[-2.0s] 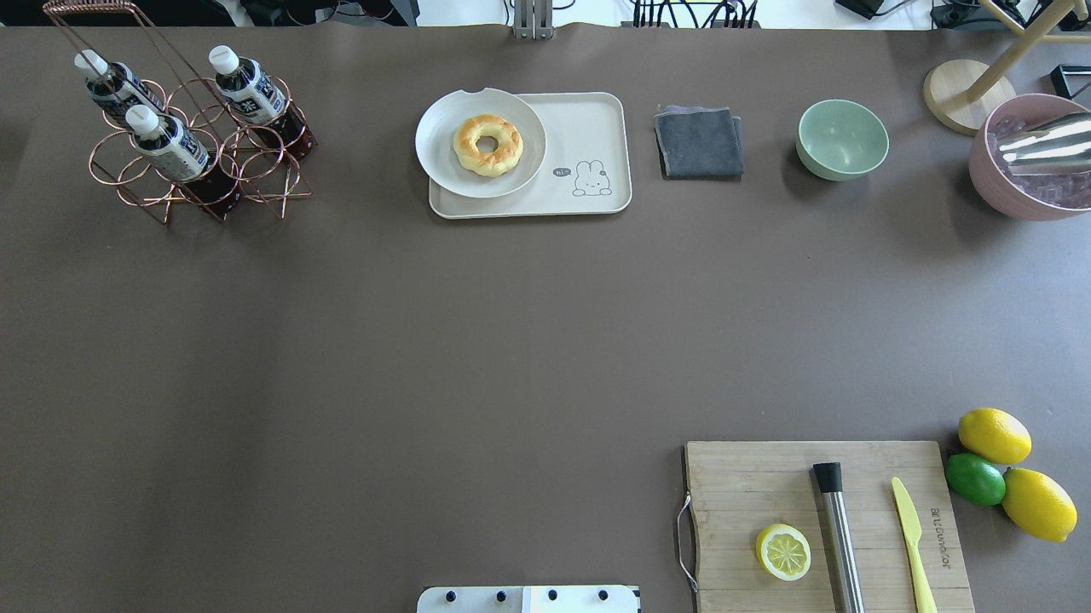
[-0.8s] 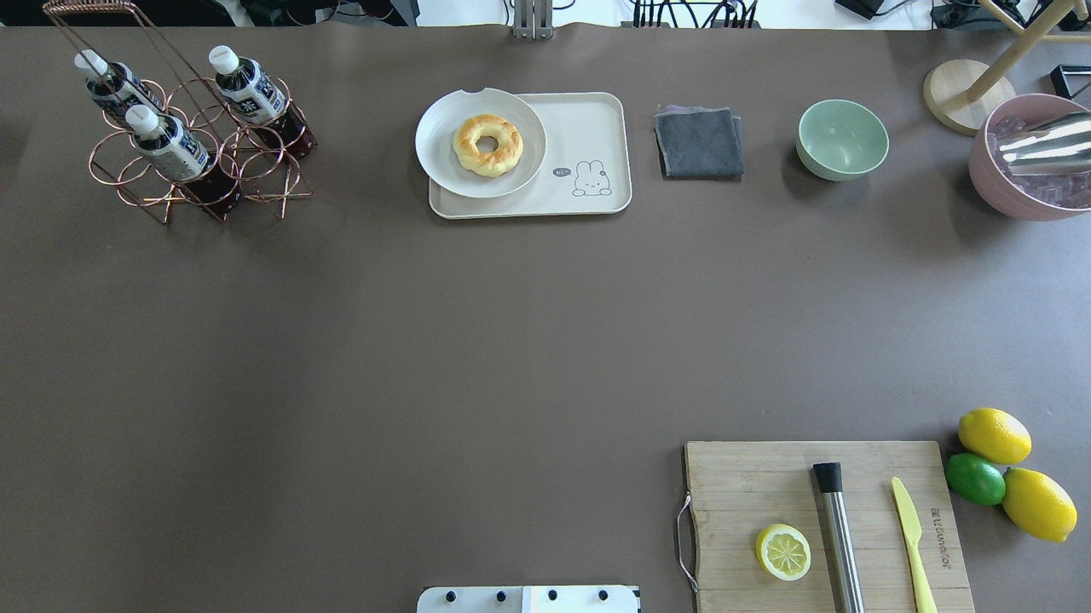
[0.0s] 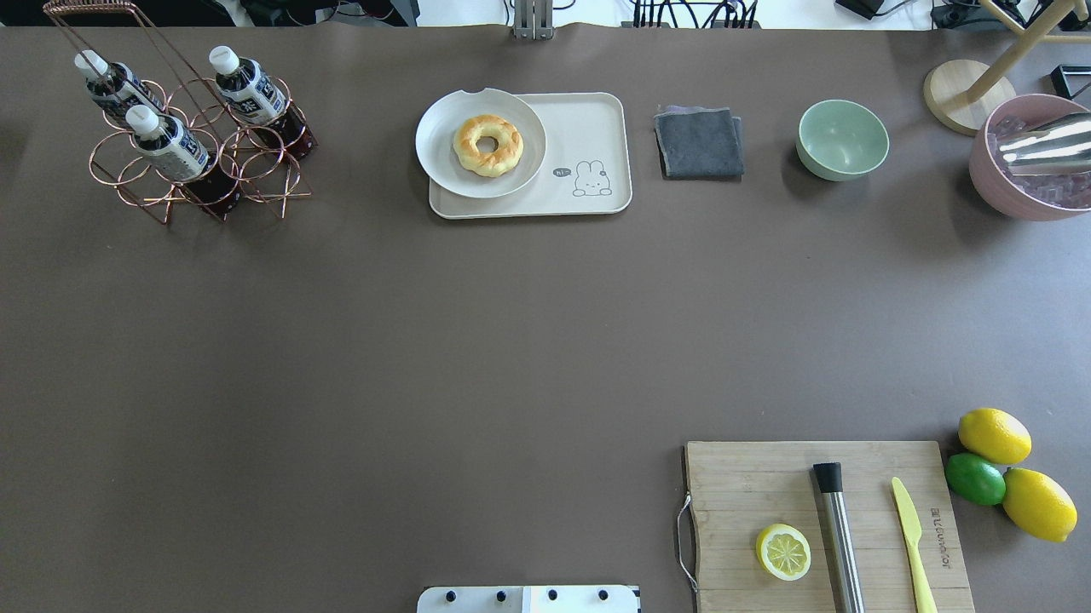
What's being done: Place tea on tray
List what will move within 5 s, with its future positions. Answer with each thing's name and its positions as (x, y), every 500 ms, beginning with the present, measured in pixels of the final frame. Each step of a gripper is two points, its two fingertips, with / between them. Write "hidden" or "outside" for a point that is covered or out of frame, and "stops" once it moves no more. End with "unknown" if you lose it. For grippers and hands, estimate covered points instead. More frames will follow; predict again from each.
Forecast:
dark tea bottle with white cap: (184, 163) (184, 163) (184, 163) (184, 163) (184, 163) (184, 163) (185, 162) (188, 156) (175, 140) (155, 123) (137, 102)
robot's left gripper: outside outside/(39, 142) (44, 116)/(116, 126) (84, 118)/(156, 127) (96, 120)/(164, 129) (112, 124)/(173, 131) (121, 126)/(169, 131) (139, 124)/(163, 127) (129, 106)/(153, 109) (97, 86)/(123, 88) (59, 51)/(88, 53)

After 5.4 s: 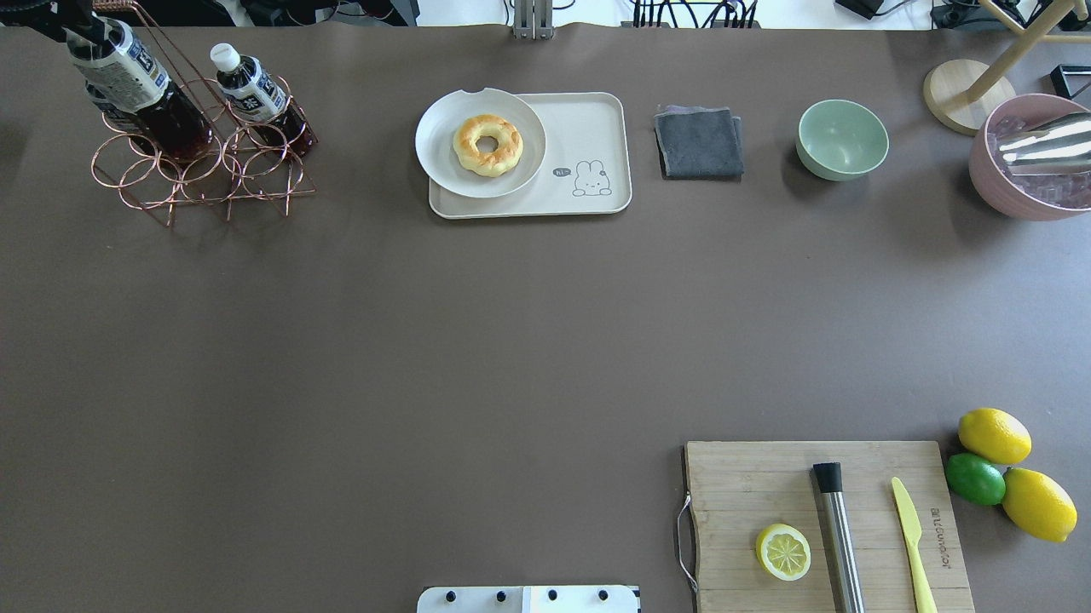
dark tea bottle with white cap: (143, 89) (245, 116) (409, 236) (494, 321) (512, 346) (513, 353) stops
robot's left gripper: (64, 32)/(96, 33) (183, 67)/(214, 65) (370, 189)/(400, 187) (474, 293)/(503, 291) (496, 328)/(524, 325) (496, 332)/(524, 330) (496, 333)/(523, 331) (472, 335)/(544, 328) (426, 295)/(508, 292) (294, 228)/(377, 234) (188, 185)/(268, 199)
robot's right gripper: outside outside outside outside outside outside outside outside outside (1006, 240)/(1064, 226) (815, 270)/(880, 272)

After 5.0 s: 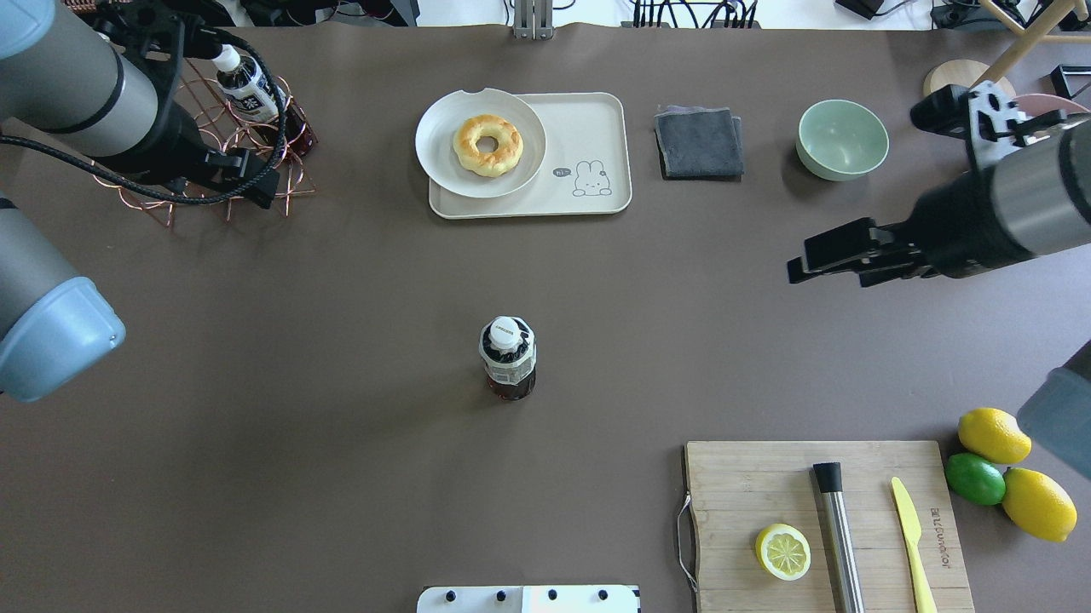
dark tea bottle with white cap: (508, 358) (508, 358) (508, 358) (508, 358) (508, 358) (508, 358) (508, 352) (527, 297) (556, 221) (584, 145) (597, 118)
robot's left gripper: (189, 185)/(269, 199) (122, 169)/(202, 186) (58, 172)/(136, 195) (34, 199)/(108, 222) (34, 203)/(108, 226) (37, 201)/(110, 223) (37, 200)/(111, 222) (31, 198)/(105, 220) outside/(42, 230) outside outside
robot's right gripper: (817, 270)/(882, 271) (604, 322)/(688, 329) (505, 358)/(595, 360) (493, 343)/(577, 338) (468, 333)/(539, 324) (480, 334)/(532, 327) (493, 332)/(522, 328) (500, 293)/(529, 290) (554, 188)/(583, 184) (576, 99)/(602, 95) (591, 67)/(616, 63)

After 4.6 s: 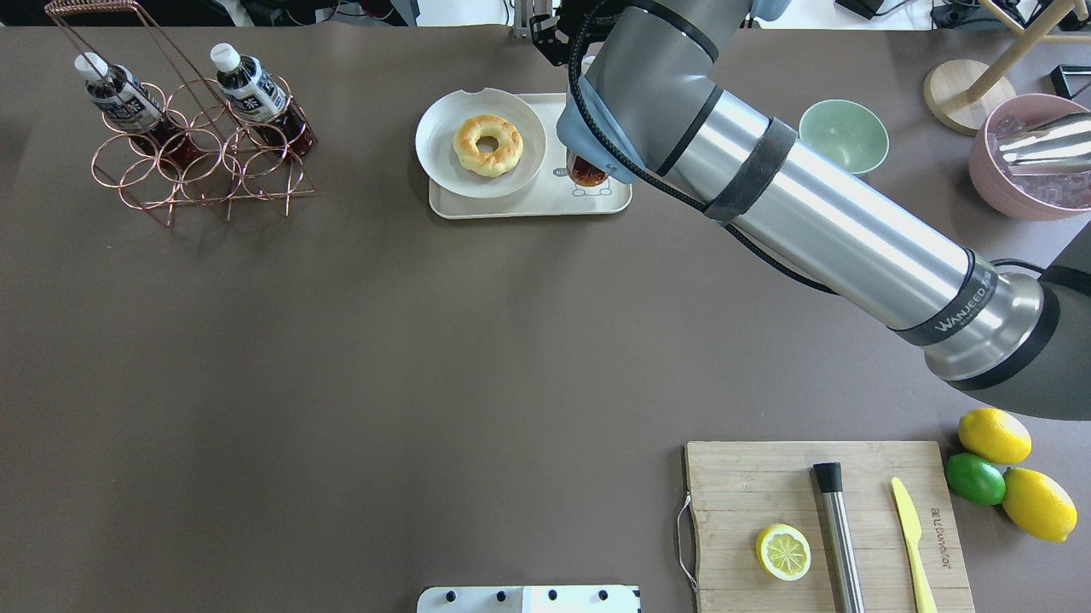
dark tea bottle with white cap: (590, 129) (598, 115) stops
robot's right gripper: (579, 86)/(604, 82) (592, 67)/(617, 62) (591, 65)/(615, 61) (588, 64)/(612, 60) (578, 57)/(619, 51) (636, 9)/(707, 0) (879, 31)/(951, 19) outside outside outside outside

